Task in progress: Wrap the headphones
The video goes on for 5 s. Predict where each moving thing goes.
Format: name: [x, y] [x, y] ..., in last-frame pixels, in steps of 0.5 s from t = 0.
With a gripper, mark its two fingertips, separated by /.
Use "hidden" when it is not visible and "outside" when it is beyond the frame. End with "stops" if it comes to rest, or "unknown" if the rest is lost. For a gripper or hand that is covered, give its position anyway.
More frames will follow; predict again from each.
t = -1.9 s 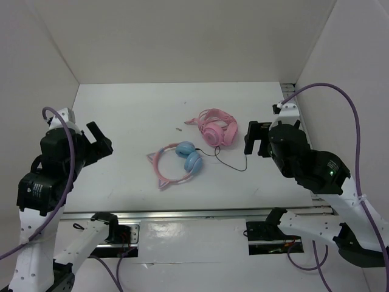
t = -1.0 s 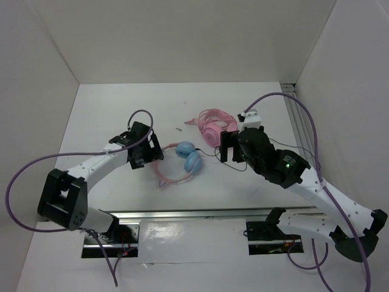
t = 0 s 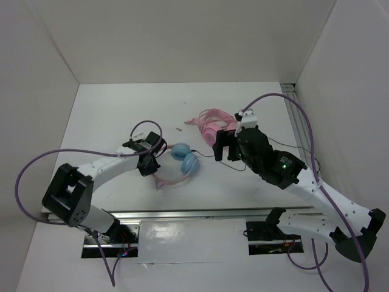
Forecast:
blue and pink cat-ear headphones with black cable: [172, 165] [151, 123] [142, 113] [140, 117] [139, 121] [139, 125] [185, 169] [185, 176] [178, 175] [181, 171] [183, 151]
robot's left gripper: [151, 172]/[151, 172] [126, 123]/[126, 123] [110, 117]/[110, 117] [106, 118]/[106, 118] [103, 118]/[103, 118] [111, 127]/[111, 127] [174, 151]/[174, 151] [171, 153]/[171, 153] [166, 151]/[166, 151] [162, 142]/[162, 142] [163, 132]/[163, 132]
robot's right gripper: [214, 146]/[236, 142] [196, 150]/[212, 135] [185, 144]/[197, 130] [184, 134]/[191, 126] [183, 133]/[183, 133] [208, 115]/[208, 115] [201, 136]/[201, 136] [204, 140]/[204, 140] [195, 145]/[195, 145] [179, 138]/[180, 135] [162, 144]/[164, 137]

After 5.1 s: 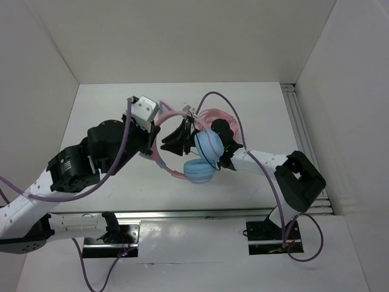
blue and pink cat-ear headphones with black cable: [183, 145] [166, 100] [151, 97] [160, 116] [164, 139] [171, 147] [177, 151] [181, 150] [183, 153] [176, 150] [168, 147]
robot's left gripper: [159, 126]/[159, 126] [135, 89]/[135, 89] [119, 96]/[119, 96] [131, 112]/[131, 112] [137, 135]/[137, 135] [151, 144]/[151, 144] [156, 145]/[157, 145] [158, 146]/[158, 146] [164, 145]/[164, 145] [156, 143]/[156, 143] [146, 134]/[146, 134]
robot's right gripper: [160, 147]/[161, 141] [158, 159]/[158, 159] [152, 178]/[152, 178] [149, 174]/[149, 174] [180, 140]/[180, 140] [190, 127]/[190, 126] [204, 117]/[204, 117] [197, 120]/[197, 120] [195, 125]/[195, 125] [183, 127]/[183, 126] [180, 122]/[180, 122]

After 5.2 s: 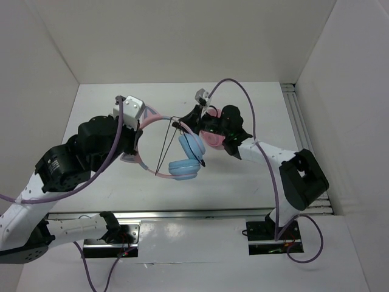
blue and pink cat-ear headphones with black cable: [165, 145] [165, 131] [160, 113] [149, 102] [148, 120] [169, 159] [176, 174] [179, 177] [177, 170] [172, 161] [168, 159]
robot's left gripper: [141, 130]/[141, 130] [138, 119]/[138, 119] [132, 111]/[132, 111] [117, 92]/[117, 92] [119, 120]/[119, 120] [153, 147]/[153, 147] [162, 155]/[162, 155] [166, 160]/[166, 160] [163, 153]/[163, 153] [157, 142]/[157, 142] [153, 141]/[153, 141]
robot's right gripper: [172, 124]/[172, 124] [155, 138]/[155, 136] [154, 139]/[154, 139] [152, 163]/[152, 163] [153, 171]/[153, 171] [178, 158]/[178, 158] [191, 152]/[191, 152] [191, 147]/[191, 147] [190, 144]/[190, 144] [191, 136]/[192, 135] [202, 131]/[206, 128]

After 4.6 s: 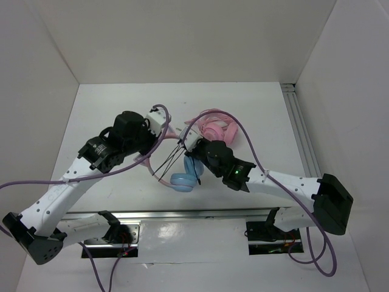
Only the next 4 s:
blue and pink cat-ear headphones with black cable: [171, 160] [168, 159] [162, 146] [152, 127] [144, 116] [135, 108] [131, 105] stops
robot's left gripper: [157, 142]/[157, 142] [152, 141]/[152, 141] [142, 133]/[142, 133] [130, 120]/[130, 120] [122, 122]/[122, 122] [112, 109]/[112, 109] [109, 117]/[123, 108] [95, 101]/[110, 90] [95, 146]/[116, 145]
robot's right gripper: [191, 136]/[192, 134] [202, 132]/[206, 128] [202, 131]/[218, 121] [210, 125]/[232, 118] [196, 132]/[218, 124] [185, 144]/[206, 133] [176, 147]/[196, 134] [188, 132]/[212, 122] [234, 129]/[260, 123]

